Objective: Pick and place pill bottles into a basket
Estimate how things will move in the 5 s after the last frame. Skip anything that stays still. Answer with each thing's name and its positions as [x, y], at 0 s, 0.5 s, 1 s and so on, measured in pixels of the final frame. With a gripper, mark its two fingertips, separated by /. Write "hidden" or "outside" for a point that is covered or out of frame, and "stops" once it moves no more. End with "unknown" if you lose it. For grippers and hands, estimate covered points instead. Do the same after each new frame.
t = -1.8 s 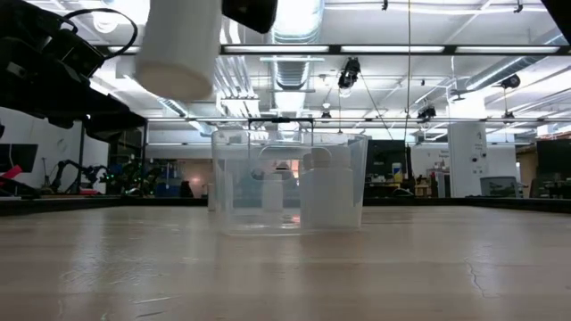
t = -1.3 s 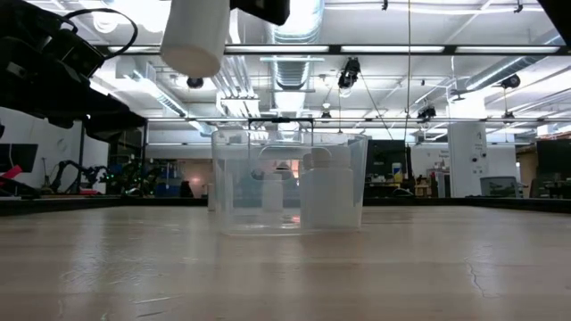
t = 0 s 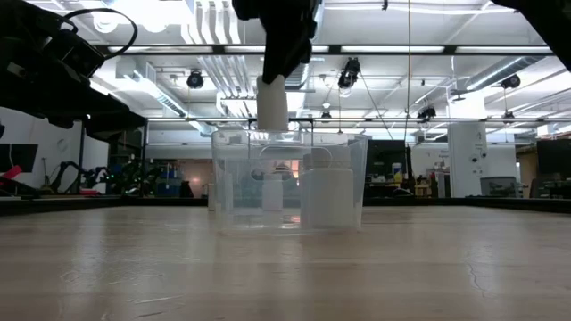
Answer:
small white pill bottle: [272, 99] [284, 97] [295, 118] [299, 141] [298, 164] [301, 178] [306, 183] [304, 188] [300, 194] stops
robot's right gripper: [267, 81]/[269, 88] [279, 71]/[281, 81] [291, 98]/[293, 106] [294, 125]/[296, 129] [291, 149]/[292, 152] [291, 150]/[291, 153] [300, 154]/[300, 156] [300, 153]/[300, 156] [289, 131]/[291, 136] [242, 39]/[249, 54] outside

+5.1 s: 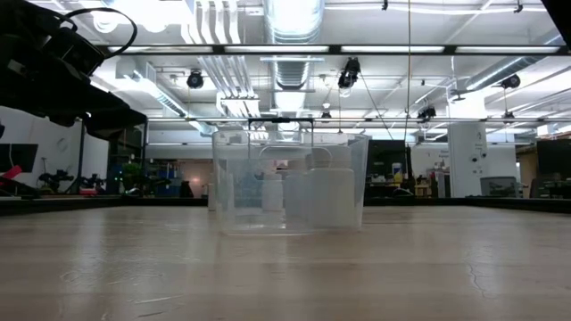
robot's right gripper: outside outside outside outside outside outside outside outside [454, 25]/[442, 44] [449, 72]/[438, 84] [449, 83]/[438, 93]

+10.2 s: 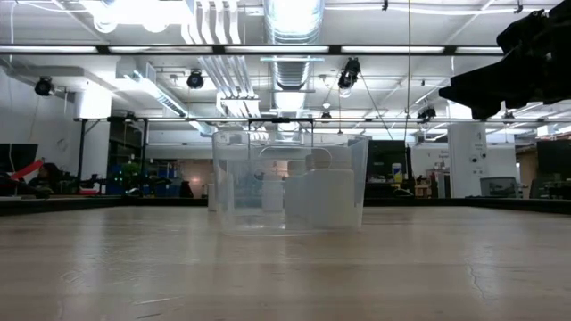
large white pill bottle: hidden hidden hidden hidden hidden hidden hidden hidden hidden [16, 46] [114, 51]
robot's left gripper: outside outside outside outside outside outside outside outside outside outside [119, 45]/[120, 26]

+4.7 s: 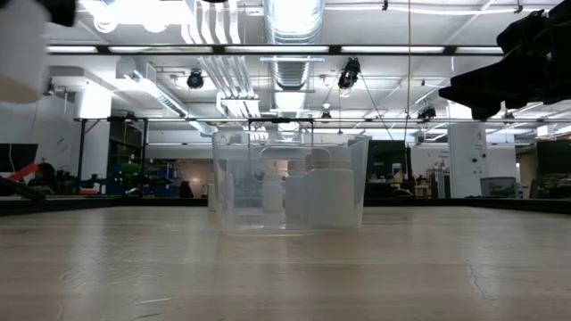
large white pill bottle: [16, 46] [179, 54] [237, 80] [247, 110] [252, 136] [255, 155] [235, 178] [240, 186] stops
robot's left gripper: outside [170, 54]/[173, 37] [234, 75]/[241, 61] [243, 98]/[247, 89] [240, 123]/[244, 115] [249, 136]/[253, 128] [232, 158]/[235, 152] [232, 147]/[238, 128] [260, 69]/[272, 38] [253, 93]/[276, 76] [235, 120]/[258, 112]

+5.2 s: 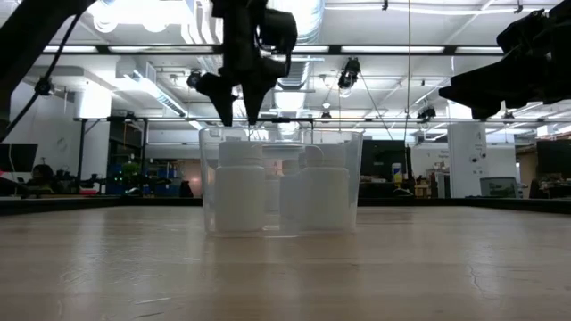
small white pill bottle: [219, 193] [219, 193] [219, 193] [219, 193] [219, 193] [218, 192] [212, 182] [208, 125] [237, 108] [260, 95] hidden
robot's left gripper: [231, 131]/[252, 126] [212, 149]/[231, 148] [211, 166]/[229, 165] [216, 172]/[234, 170] [207, 186]/[225, 186] [213, 187]/[229, 187] [209, 179]/[217, 178] [203, 129]/[212, 125] [201, 102]/[212, 93] [256, 99]/[270, 89] [248, 116]/[261, 108]

